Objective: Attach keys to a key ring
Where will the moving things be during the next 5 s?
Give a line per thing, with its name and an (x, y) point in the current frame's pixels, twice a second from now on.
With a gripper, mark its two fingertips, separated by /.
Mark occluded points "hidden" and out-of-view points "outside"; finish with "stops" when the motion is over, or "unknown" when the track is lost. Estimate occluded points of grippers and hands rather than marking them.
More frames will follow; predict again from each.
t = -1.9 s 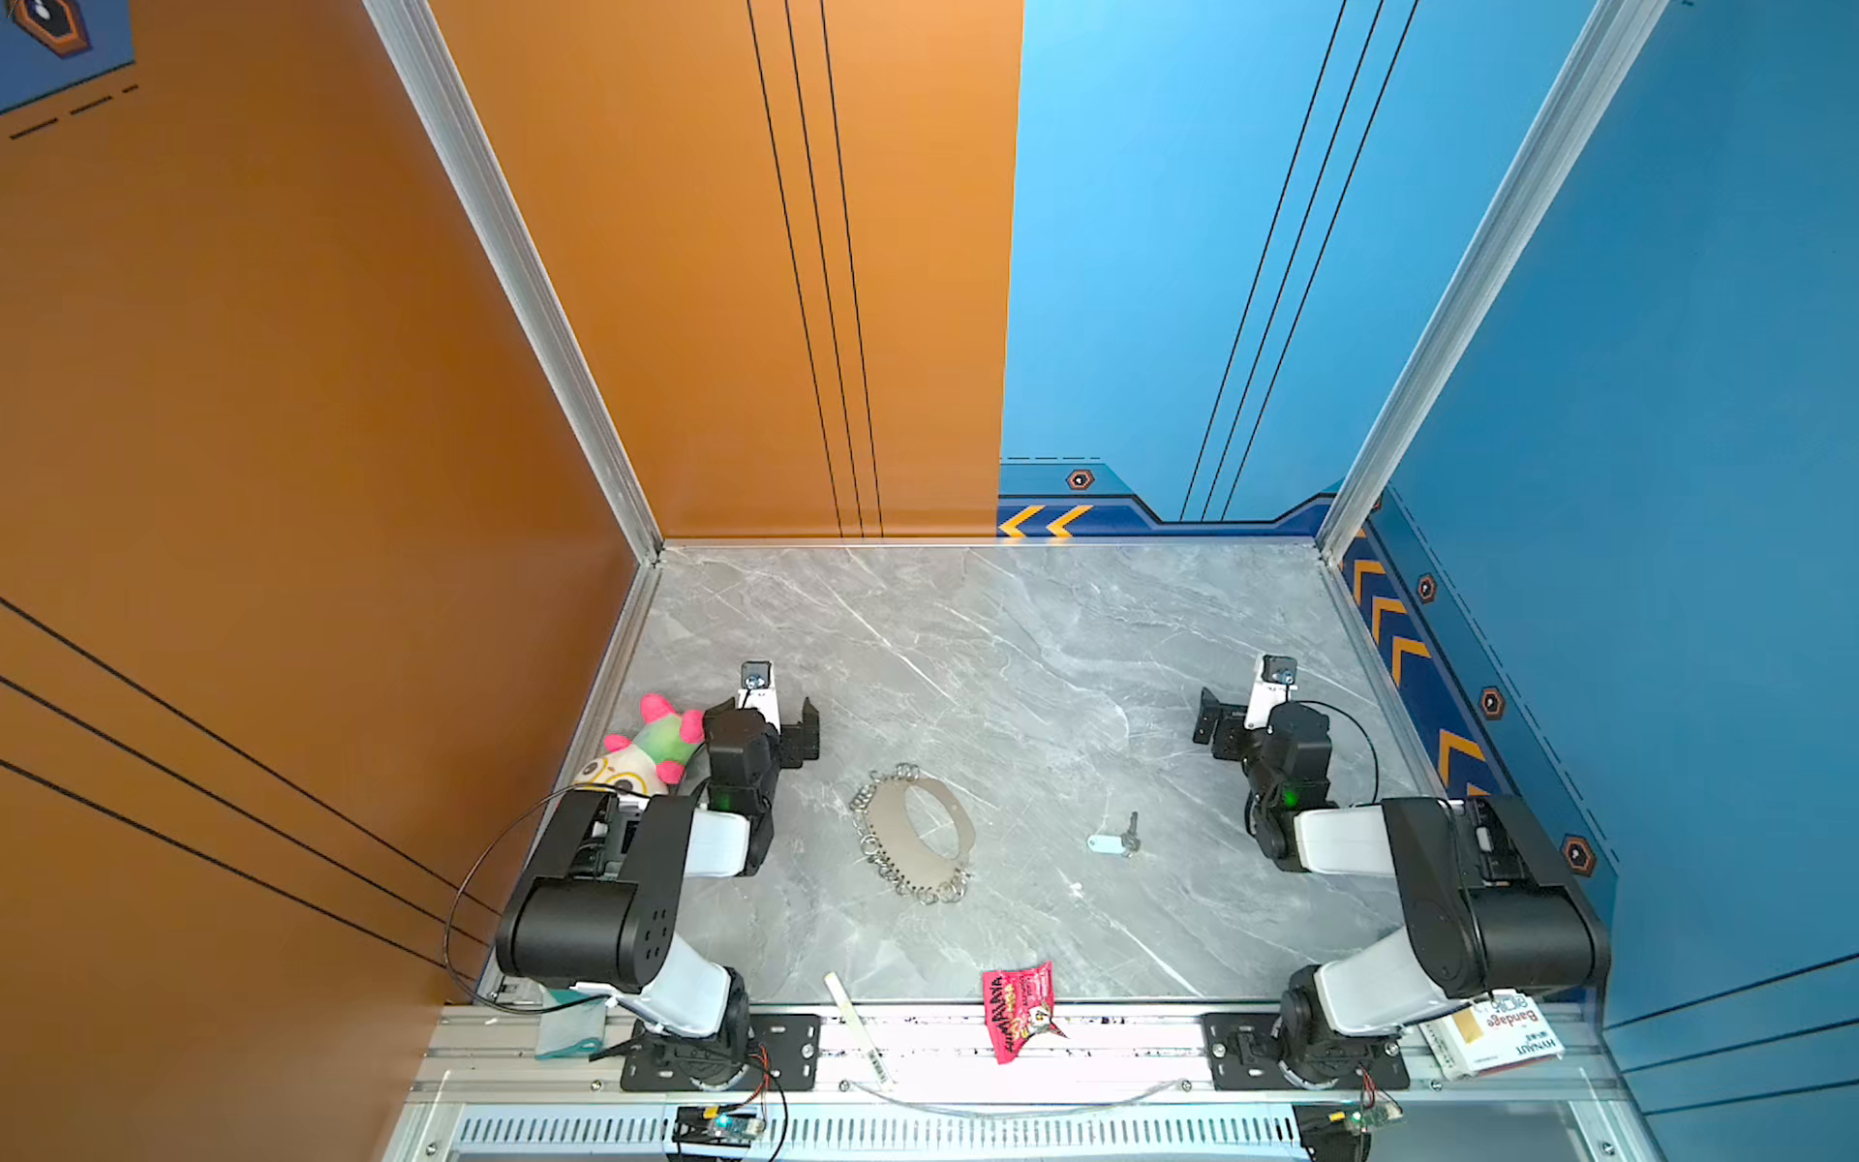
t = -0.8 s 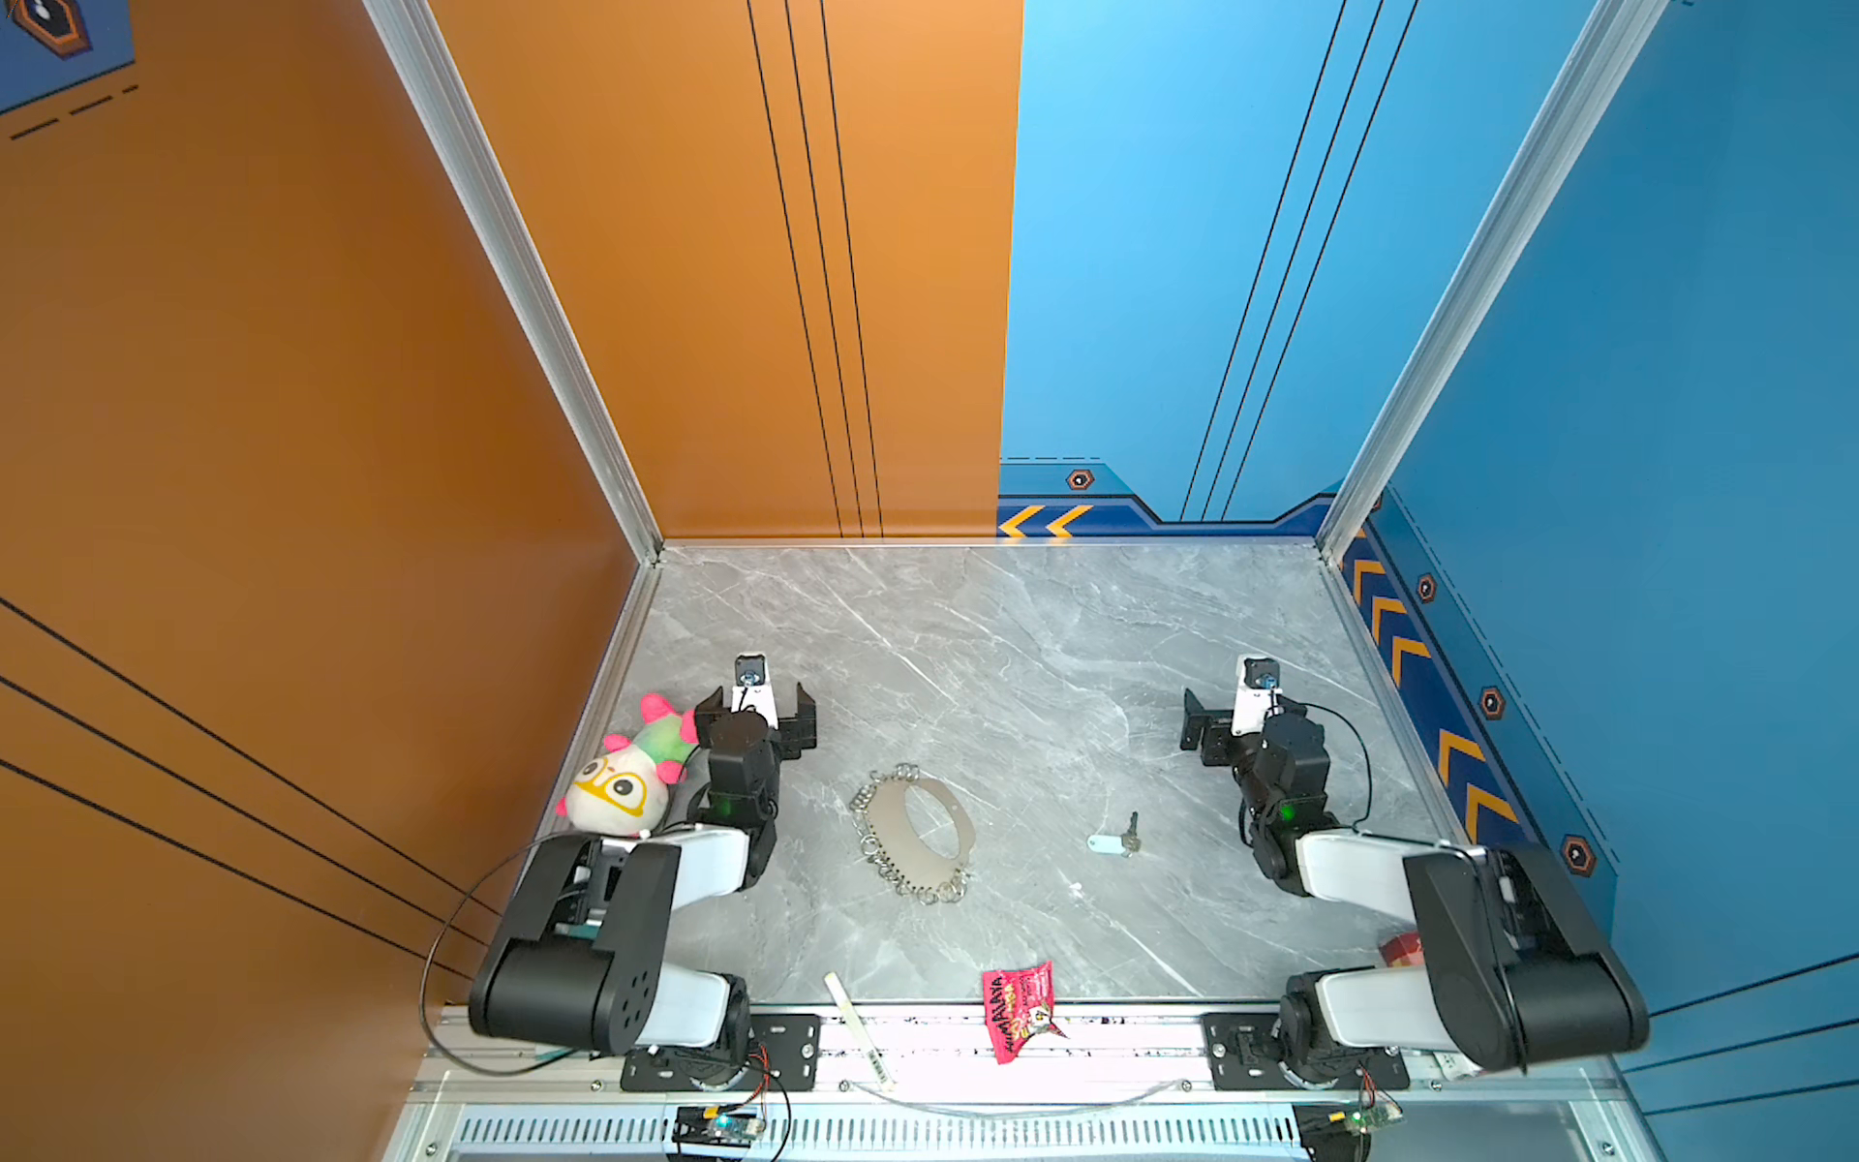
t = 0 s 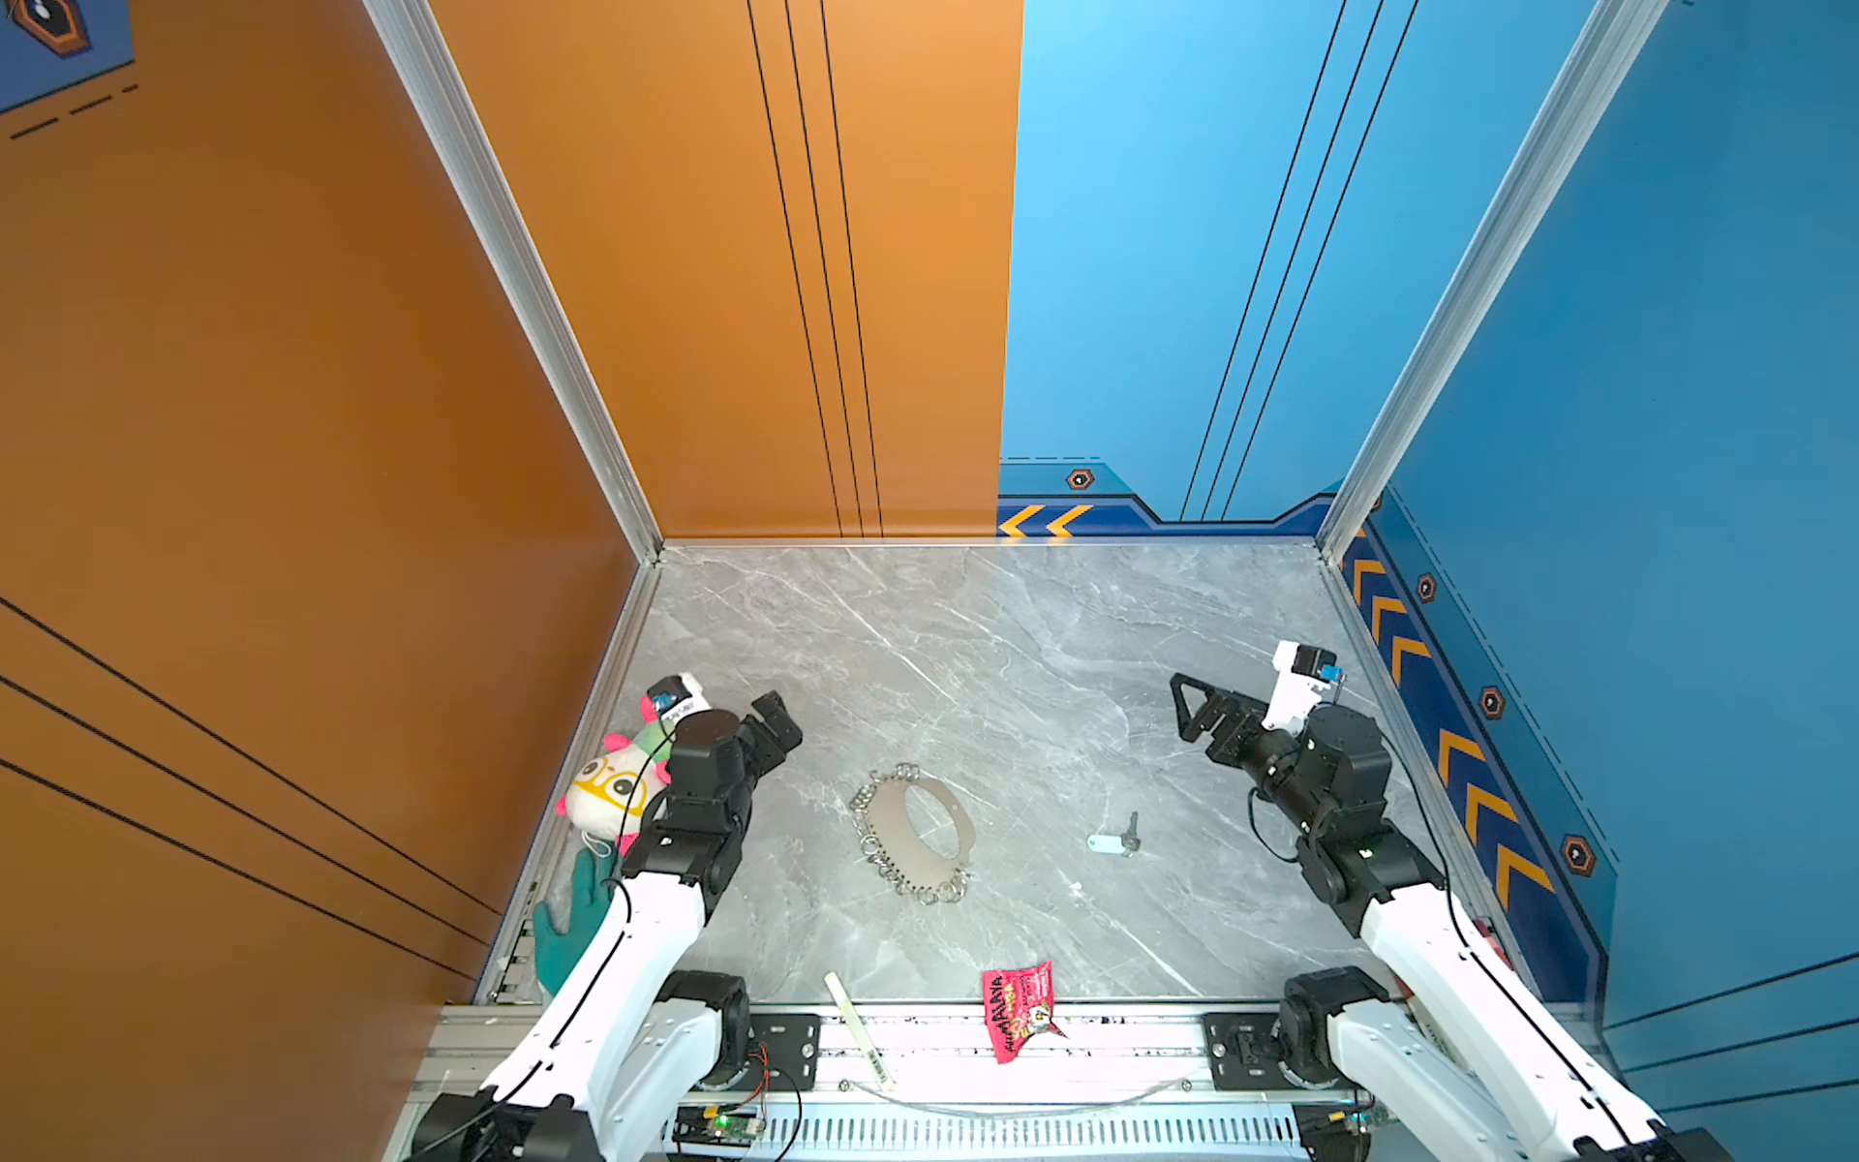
large metal key ring holder: (915, 831) (915, 831) (915, 831) (915, 831) (915, 831) (915, 831) (915, 831) (913, 827) (921, 813) (935, 794) (966, 774)
robot's left gripper: (718, 736)/(778, 697) (807, 772)/(870, 747) (791, 806)/(858, 782) (760, 820)/(824, 787) (760, 821)/(824, 788) (760, 821)/(824, 788) (760, 821)/(824, 788) (763, 821)/(826, 788) (836, 773)/(895, 761) (914, 758)/(958, 783) (919, 749)/(952, 773)
robot's right gripper: (1176, 678)/(1229, 696) (1059, 753)/(1118, 751) (970, 854)/(1010, 822) (956, 871)/(979, 849) (951, 868)/(965, 856) (955, 870)/(960, 864) (956, 867)/(960, 864) (959, 868)/(960, 868) (951, 779)/(952, 779) (955, 746)/(956, 746) (972, 713)/(973, 713)

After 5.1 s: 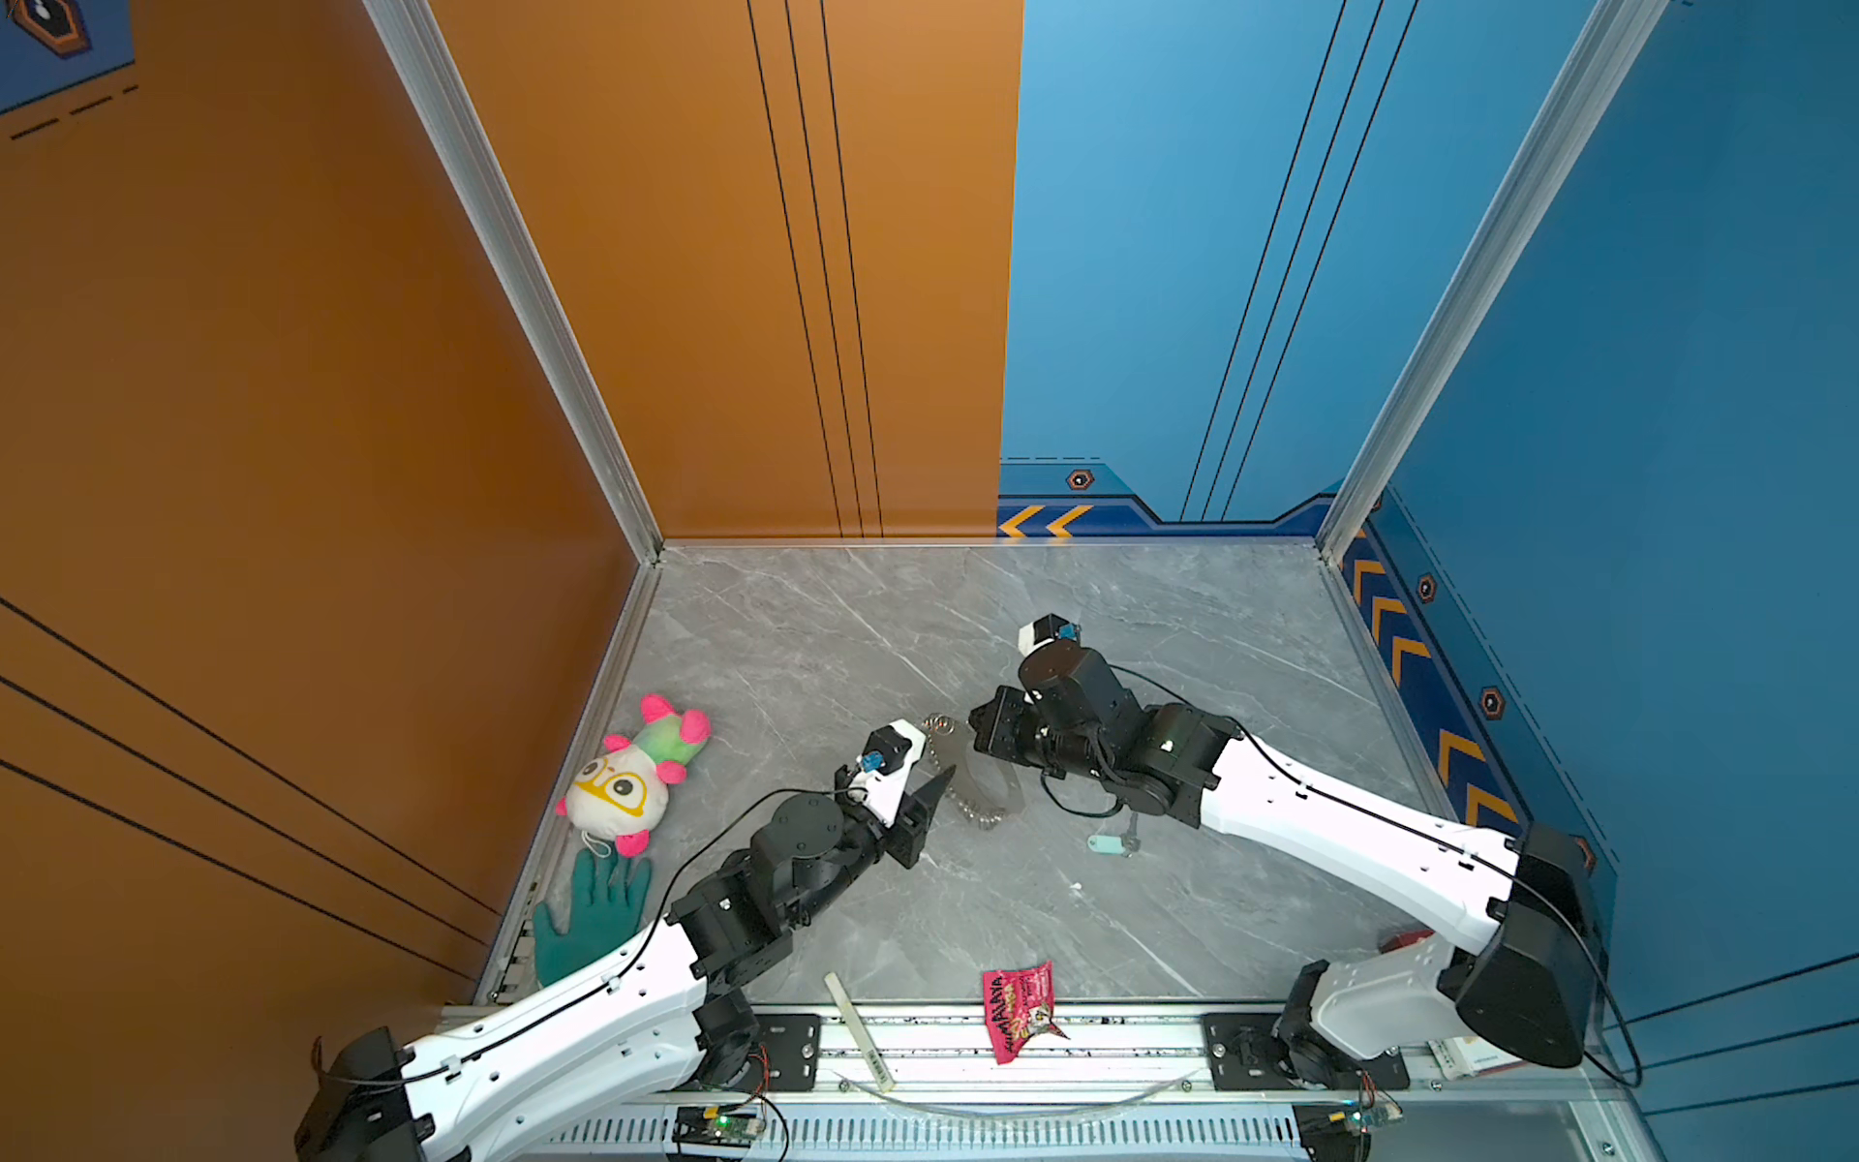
robot's left gripper: (926, 749)/(953, 769) (954, 756)/(964, 765) (963, 759)/(973, 768) (972, 778)/(990, 800) (954, 752)/(964, 762) stops

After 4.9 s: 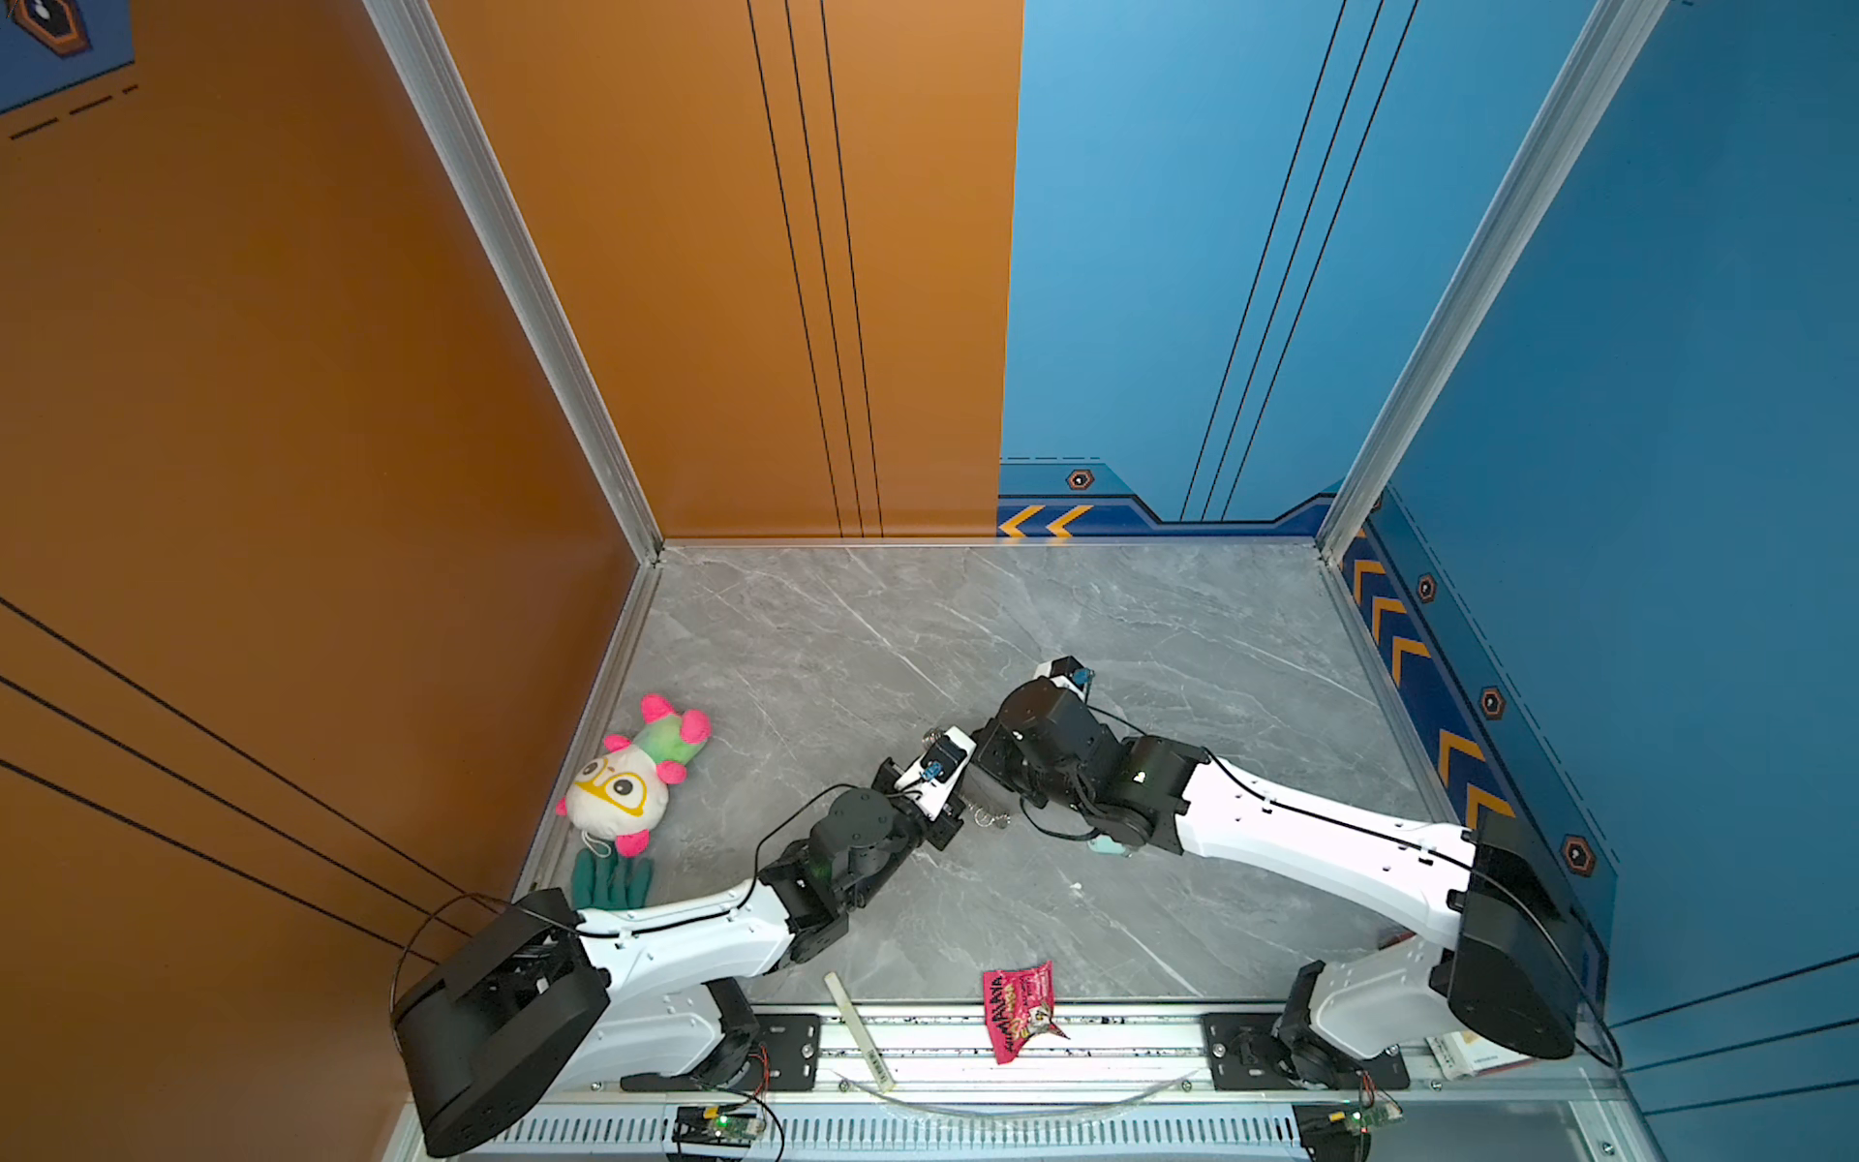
large metal key ring holder: (973, 784) (973, 787) (976, 789) (979, 792) (977, 796) (957, 789) (932, 774) (933, 779) stops
robot's left gripper: (965, 745)/(973, 752) (965, 750)/(972, 758) (970, 754)/(972, 756) (969, 753)/(969, 754) (966, 756)/(967, 756) (944, 748)/(945, 749) (909, 739)/(910, 739) stops
robot's right gripper: (972, 739)/(973, 740) (969, 744)/(970, 745) (971, 745)/(971, 746) (971, 744)/(972, 745) (994, 715)/(1009, 725) (1095, 756)/(1113, 761) (1133, 820)/(1145, 823) (1132, 830)/(1143, 834) (1133, 843)/(1139, 844) stops

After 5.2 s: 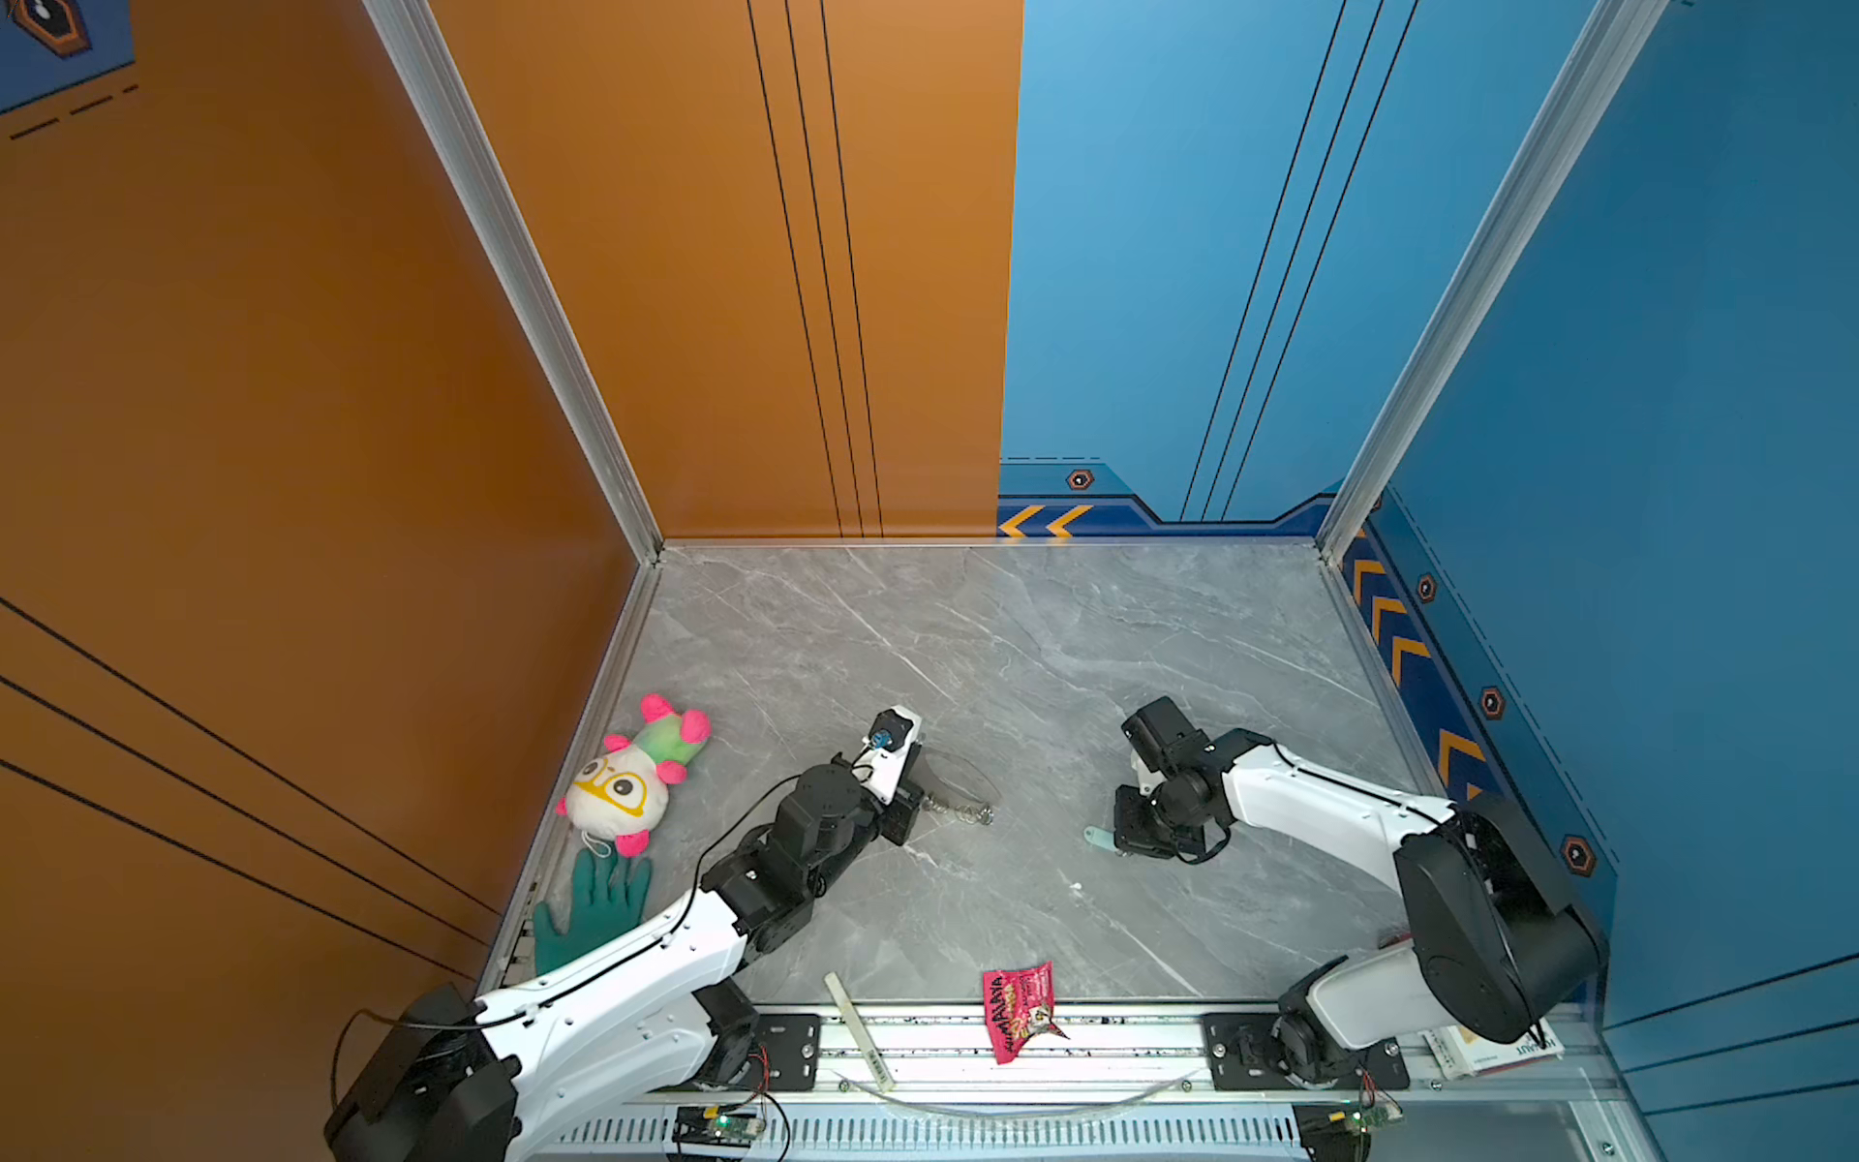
large metal key ring holder: (944, 784) (948, 788) (961, 794) (987, 804) (994, 814) (991, 824) stops
key with light blue tag: (1110, 837) (1112, 829) (1094, 808) (1054, 791) (1022, 790) (994, 795) stops
robot's left gripper: (916, 747)/(916, 747) (919, 749)/(919, 749) (932, 752)/(932, 753) (961, 770)/(961, 770) (976, 782)/(976, 782) stops
robot's right gripper: (1126, 847)/(1128, 847) (1122, 839)/(1123, 839) (1108, 799)/(1109, 800) (1054, 774)/(1055, 774) (1029, 765)/(1030, 765) (990, 777)/(990, 776) stops

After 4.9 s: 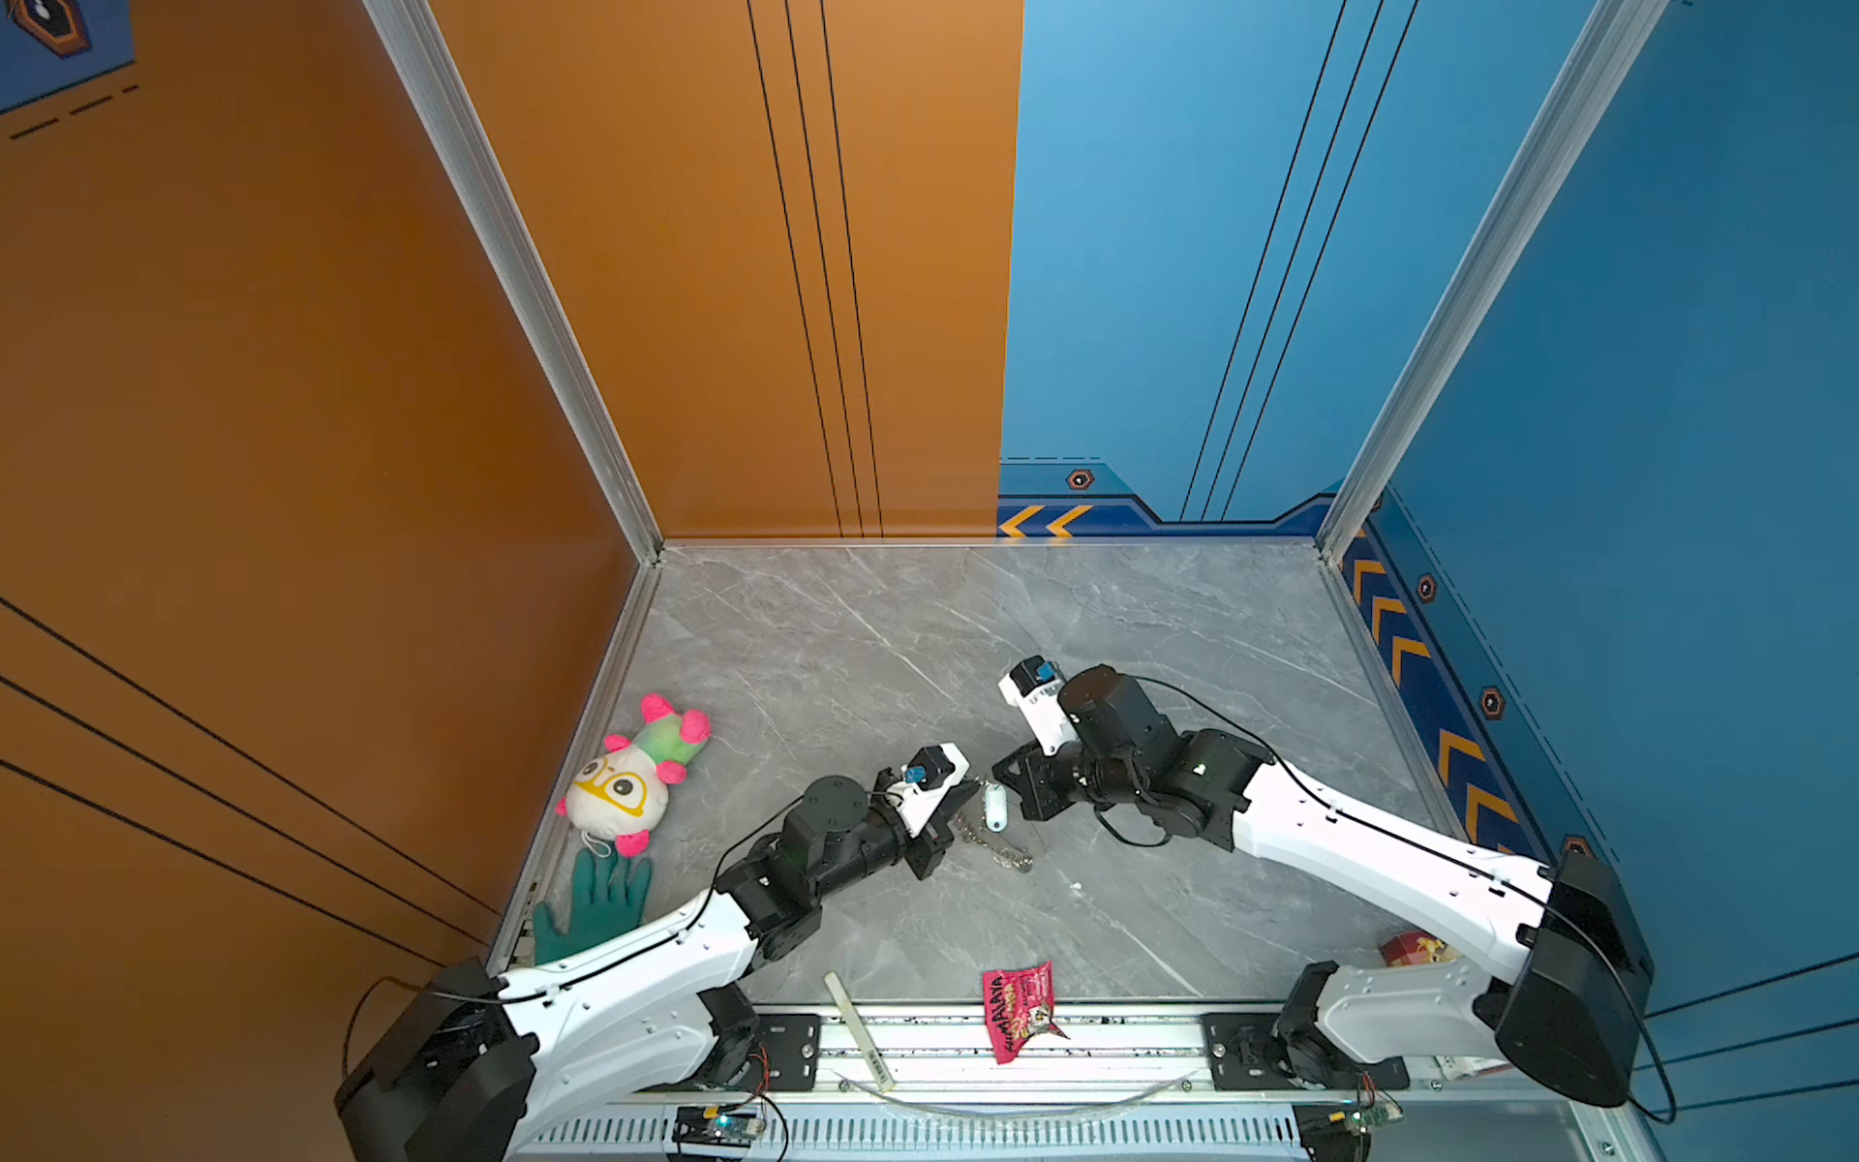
robot's right gripper: (997, 771)/(997, 771) (996, 774)/(997, 773) (993, 777)/(996, 775) (1005, 768)/(1019, 761) (989, 795)/(1009, 780) (996, 786)/(1010, 775) (1000, 780)/(1015, 769) (1002, 778)/(1020, 766) (997, 792)/(1038, 761) (975, 816)/(1028, 767) (981, 798)/(1038, 751)

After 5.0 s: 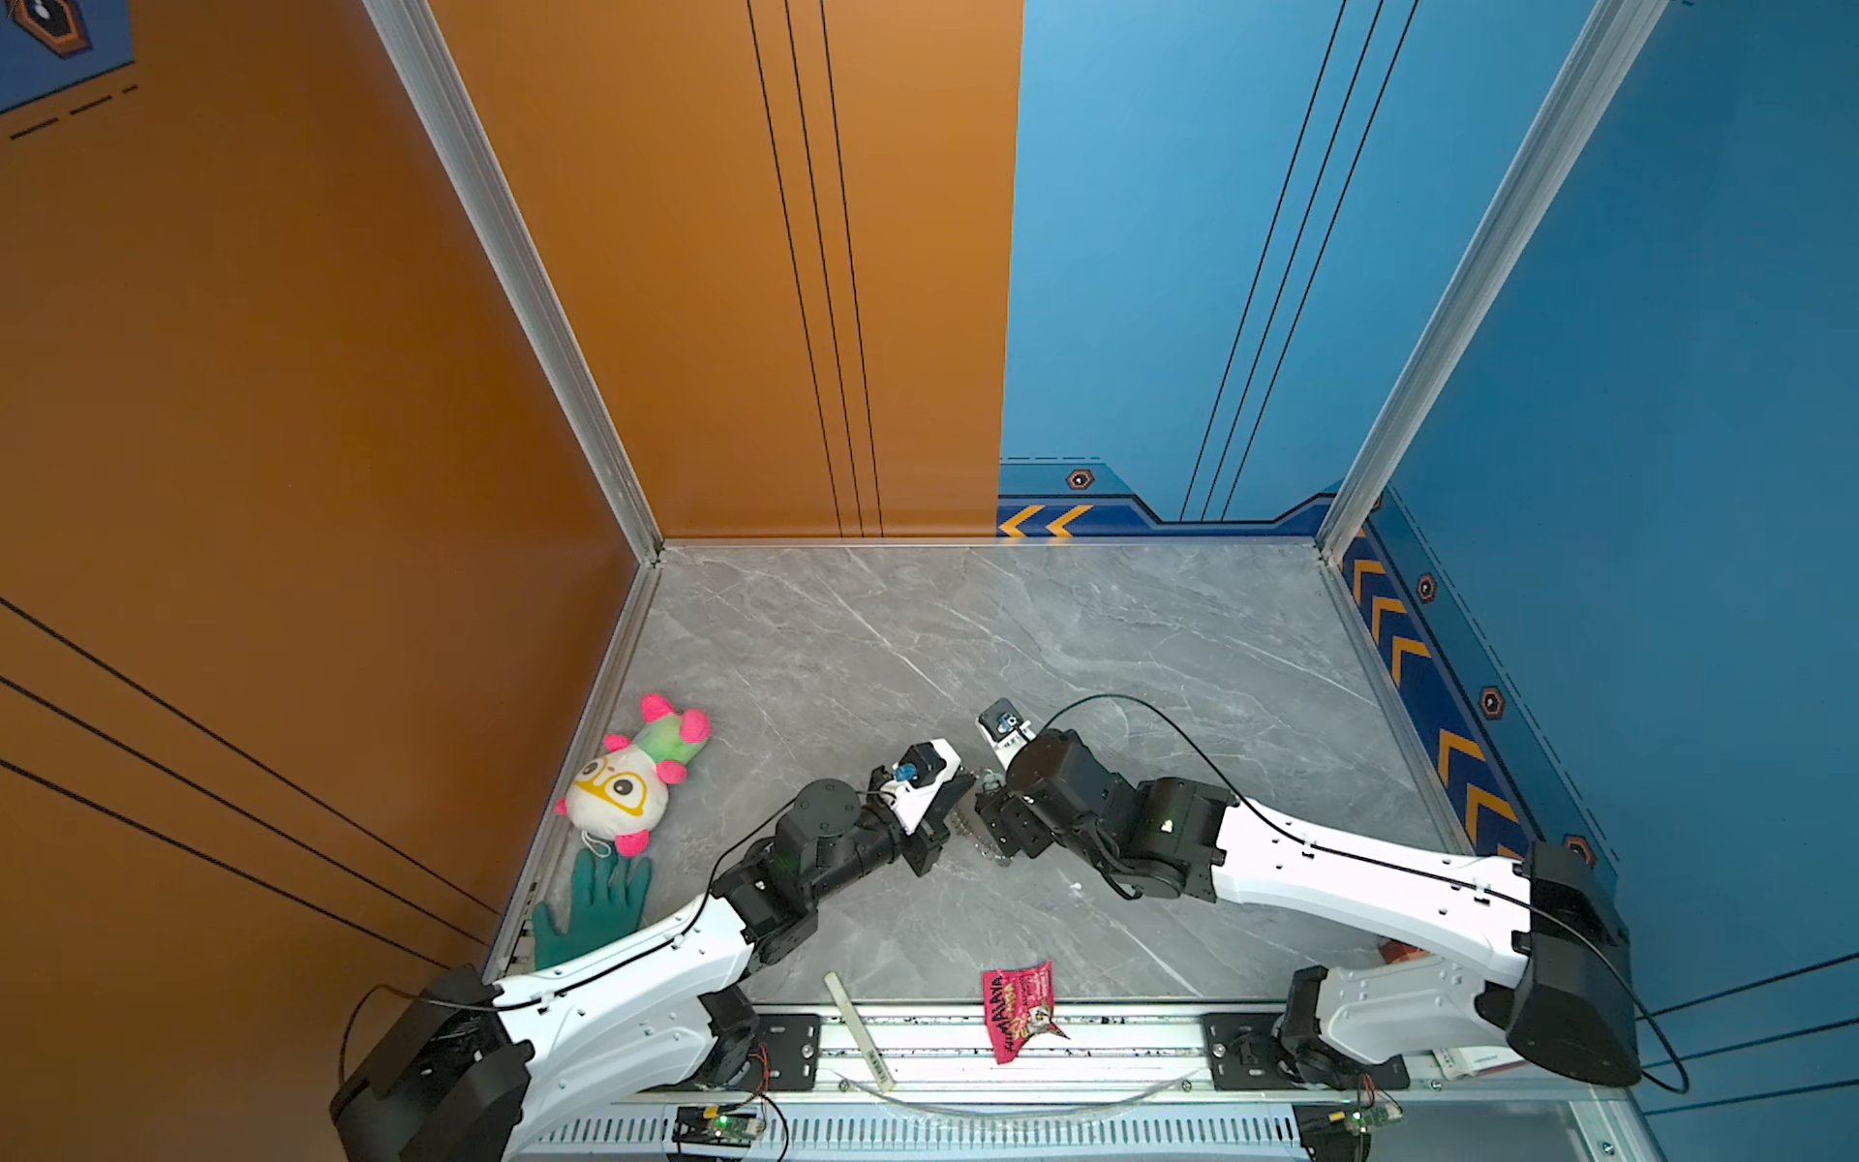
large metal key ring holder: (982, 822) (982, 822) (987, 829) (995, 835) (1001, 842) (1004, 855) (1003, 859) (1002, 871) stops
key with light blue tag: (985, 802) (982, 802) (984, 804) (985, 813) (988, 820) (995, 822) (999, 822) (1004, 827) (1014, 841) stops
robot's left gripper: (972, 779)/(972, 779) (972, 779)/(972, 780) (979, 787)/(979, 787) (989, 795)/(990, 796) (992, 795)/(993, 796) (1001, 811)/(1001, 812) (1002, 815)/(1002, 815) (997, 807)/(1002, 818) (991, 809)/(999, 828) (996, 817)/(1002, 834) (1005, 825)/(1007, 831)
robot's right gripper: (982, 797)/(1038, 750) (995, 783)/(1053, 739) (1024, 770)/(1064, 742) (1004, 779)/(1023, 754) (1001, 796)/(1014, 773) (1005, 811)/(1010, 797) (1010, 810)/(1011, 808) (1010, 823)/(1011, 822) stops

